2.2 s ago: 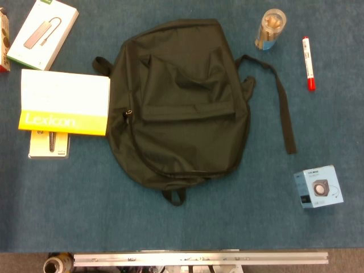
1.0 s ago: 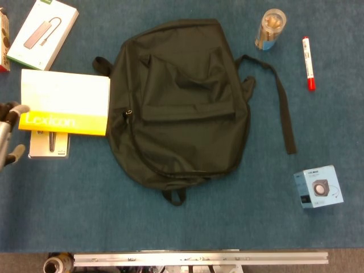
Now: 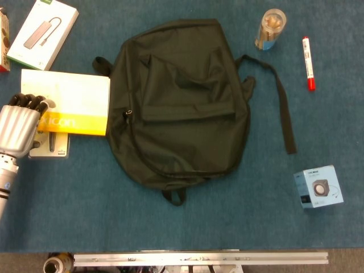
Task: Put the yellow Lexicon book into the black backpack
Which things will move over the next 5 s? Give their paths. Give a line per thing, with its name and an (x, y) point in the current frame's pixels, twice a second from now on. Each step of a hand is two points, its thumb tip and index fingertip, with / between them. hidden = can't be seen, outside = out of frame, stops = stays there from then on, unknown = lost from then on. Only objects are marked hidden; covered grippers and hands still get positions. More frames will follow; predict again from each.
yellow and white Lexicon book: (64, 102) (64, 102) (69, 97) (69, 87) (65, 84) (60, 86) (56, 94) (51, 110) (48, 118) (45, 120) (42, 121)
left robot hand: (47, 133)/(53, 105) (52, 132)/(57, 105) (55, 121)/(59, 101) (55, 108)/(57, 97) (49, 104)/(51, 98) (43, 108)/(44, 102) (35, 118)/(37, 112) (27, 136)/(29, 130) (24, 143)/(26, 138) (22, 147)/(24, 142) (18, 147)/(20, 142)
right robot hand: outside outside outside outside outside outside (303, 146)/(292, 123) (270, 167)/(254, 139) (232, 175)/(213, 148) (208, 178)/(188, 151) (198, 170)/(180, 145)

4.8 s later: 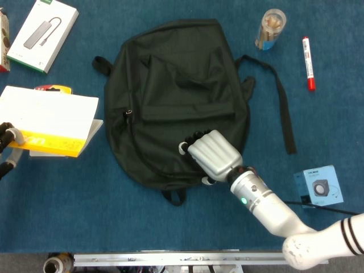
yellow and white Lexicon book: (43, 121) (39, 121) (44, 119) (69, 128) (93, 138) (122, 144) (143, 142) (150, 134) (154, 124) (149, 113) (149, 108)
black backpack: (178, 106) (177, 106) (176, 105) (174, 105) (172, 104) (167, 103) (164, 101) (162, 101) (159, 100) (154, 100) (154, 100)
left robot hand: (20, 147)/(22, 142) (16, 147)/(18, 142) (18, 146)/(19, 141) (40, 150)/(42, 144) (61, 155)/(64, 150) (87, 157)/(91, 152) (109, 153)/(112, 148) (118, 146)/(122, 141) (123, 138)/(127, 133) (121, 133)/(124, 127) (126, 131)/(129, 125)
right robot hand: (204, 180)/(182, 152) (191, 155)/(177, 134) (188, 122)/(177, 110) (168, 91)/(160, 78) (160, 71)/(152, 58) (148, 64)/(140, 50) (135, 70)/(127, 56) (133, 72)/(124, 57) (131, 69)/(123, 54) stops

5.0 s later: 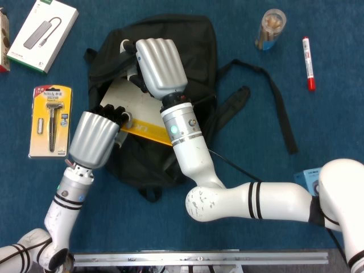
yellow and white Lexicon book: (149, 108) (155, 103) (157, 104) (157, 111) (154, 116) stops
left robot hand: (126, 131)/(129, 125) (134, 125)/(137, 119) (136, 126)/(141, 113) (134, 132)/(143, 104) (121, 136)/(132, 106) (123, 137)/(131, 114) (127, 138)/(136, 115) (126, 138)/(135, 114) (126, 138)/(135, 113) (122, 138)/(130, 113) (133, 136)/(142, 113)
right robot hand: (130, 67)/(122, 52) (130, 67)/(122, 52) (131, 68)/(123, 52) (133, 67)/(125, 52) (134, 69)/(126, 53) (135, 69)/(127, 54) (136, 69)/(129, 53) (136, 70)/(129, 55) stops

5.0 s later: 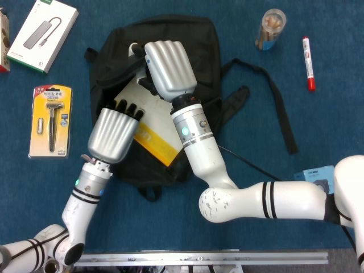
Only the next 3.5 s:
left robot hand: (133, 136)/(142, 113) (138, 137)/(149, 111) (96, 142)/(102, 121) (69, 144)/(72, 126) (53, 143)/(53, 126) (38, 141)/(37, 124) (22, 140)/(20, 124) (12, 148)/(9, 132)
right robot hand: (138, 71)/(131, 56) (140, 69)/(133, 54) (146, 78)/(136, 65) (147, 123)/(127, 94) (152, 147)/(122, 88) (199, 130)/(175, 81) (305, 106)/(296, 87) outside

